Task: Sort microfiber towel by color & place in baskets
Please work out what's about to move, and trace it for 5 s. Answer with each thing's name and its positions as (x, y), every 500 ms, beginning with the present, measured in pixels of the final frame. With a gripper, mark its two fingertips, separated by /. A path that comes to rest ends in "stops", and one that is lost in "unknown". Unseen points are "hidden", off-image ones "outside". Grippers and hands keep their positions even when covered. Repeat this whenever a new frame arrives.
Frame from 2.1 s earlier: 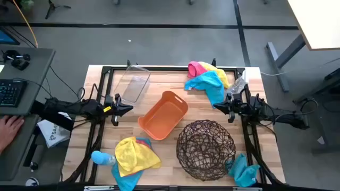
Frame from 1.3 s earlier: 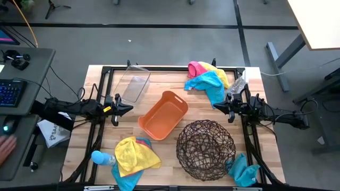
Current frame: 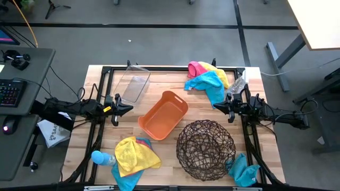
blue microfiber towel: (208, 86) (208, 86) (208, 86) (208, 86) (208, 86) (208, 86) (208, 86) (208, 86) (209, 87) (195, 79) (219, 145)
robot's right gripper: (213, 105)/(213, 105) (213, 105)/(213, 105) (213, 105)/(213, 105) (213, 105)/(213, 105) (220, 93)/(220, 93) (201, 93)/(201, 93) (196, 80)/(204, 78) (199, 84)/(208, 80) (205, 80)/(205, 79) (204, 79)/(204, 79) (225, 128)/(225, 128)

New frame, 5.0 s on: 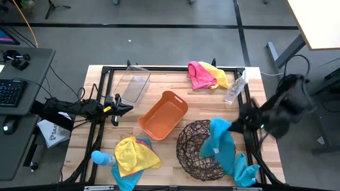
blue microfiber towel: (219, 145) (211, 152) (210, 156) stops
blue microfiber towel: (243, 171) (243, 171) (243, 171) (243, 171) (243, 171) (243, 171) (244, 172) (245, 173) (218, 135) (206, 141) (210, 149)
robot's right gripper: (225, 128)/(225, 128) (216, 155)/(216, 155) (221, 165)/(222, 158) (239, 184)/(242, 176) (244, 189)/(247, 178) (242, 179)/(246, 169) (245, 173)/(245, 173) (252, 165)/(252, 165) (222, 121)/(222, 121) (225, 136)/(225, 136) (214, 142)/(214, 142)

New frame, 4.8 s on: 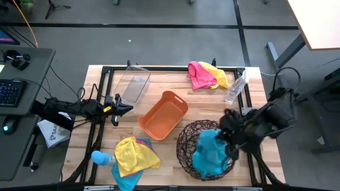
blue microfiber towel: (211, 149) (207, 150) (204, 150) stops
robot's left gripper: (133, 107)/(133, 107) (133, 107)/(133, 107) (133, 107)/(133, 107) (133, 107)/(133, 107) (129, 102)/(129, 102) (122, 91)/(122, 92) (141, 137)/(137, 143) (150, 155)/(145, 162) (135, 189)/outside (133, 185)/(127, 188) (133, 180)/(130, 182)
robot's right gripper: (216, 137)/(216, 137) (211, 145)/(211, 145) (212, 146)/(213, 144) (186, 141)/(192, 131) (187, 134)/(194, 122) (179, 123)/(186, 111) (173, 109)/(180, 101) (185, 124)/(190, 111) (189, 132)/(193, 117) (188, 131)/(193, 117) (189, 133)/(194, 120)

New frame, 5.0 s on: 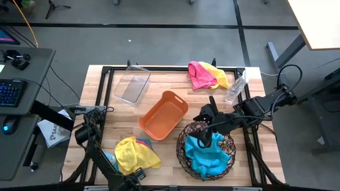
blue microfiber towel: (130, 167) (143, 169) (151, 138) (193, 150) (204, 154) (202, 155) stops
yellow microfiber towel: (135, 157) (148, 161) (152, 164) stops
pink microfiber towel: (135, 157) (146, 159) (155, 162) (157, 162) (157, 162) (157, 162) (157, 162) (156, 162) (143, 155) (135, 107) (135, 86)
robot's left gripper: (133, 180)/(130, 182) (144, 168)/(144, 168) (147, 137)/(147, 137) (193, 149)/(193, 149) (207, 145)/(207, 147) (185, 148)/(182, 159) (154, 166)/(149, 175) (152, 160)/(149, 166) (144, 133)/(144, 133) (120, 61)/(120, 61) (126, 72)/(126, 72)
robot's right gripper: (189, 133)/(194, 120) (189, 135)/(193, 121) (195, 129)/(197, 115) (204, 113)/(204, 98) (207, 112)/(206, 96) (211, 110)/(209, 94) (210, 111)/(210, 95) (209, 104)/(211, 90) (209, 94)/(213, 83) (211, 79)/(219, 70) (219, 66)/(231, 56)

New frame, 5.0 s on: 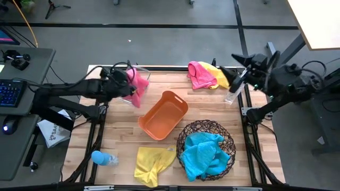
pink microfiber towel: (135, 86) (130, 80) (131, 79) (132, 83) (133, 87) stops
pink microfiber towel: (200, 76) (200, 76) (200, 76) (200, 76) (200, 76) (200, 76) (200, 76) (200, 76) (200, 76) (200, 77) (189, 79)
robot's left gripper: (126, 72)/(126, 72) (122, 63)/(122, 63) (128, 67)/(128, 67) (129, 81)/(130, 82) (132, 84)/(136, 88) (126, 74)/(130, 79) (131, 76)/(134, 80) (131, 76)/(135, 81) (131, 75)/(135, 80) (131, 69)/(134, 74) (122, 52)/(123, 59)
robot's right gripper: (219, 66)/(231, 56) (231, 62)/(241, 51) (224, 64)/(235, 53) (223, 62)/(235, 52) (207, 65)/(218, 57) (186, 71)/(199, 66) (190, 81)/(202, 77) (195, 88)/(206, 84) (192, 85)/(203, 83) (198, 87)/(198, 87) (187, 69)/(187, 69)

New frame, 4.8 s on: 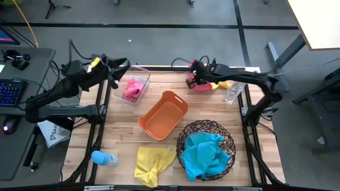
pink microfiber towel: (199, 78) (173, 79) (148, 81) (127, 82) stops
robot's left gripper: (127, 59)/(130, 65) (112, 45)/(112, 52) (110, 44)/(110, 51) (110, 43)/(109, 49) (110, 44)/(109, 50) (115, 48)/(114, 56) (142, 76)/(142, 84) (147, 123)/(145, 133) (156, 152)/(151, 161) (160, 162)/(154, 168) (162, 162)/(156, 168)
robot's right gripper: (197, 80)/(197, 80) (166, 65)/(166, 65) (137, 66)/(137, 66) (127, 72)/(127, 72) (134, 77)/(136, 76) (149, 79)/(153, 74) (181, 93)/(185, 85) (188, 88)/(193, 79) (197, 94)/(201, 84) stops

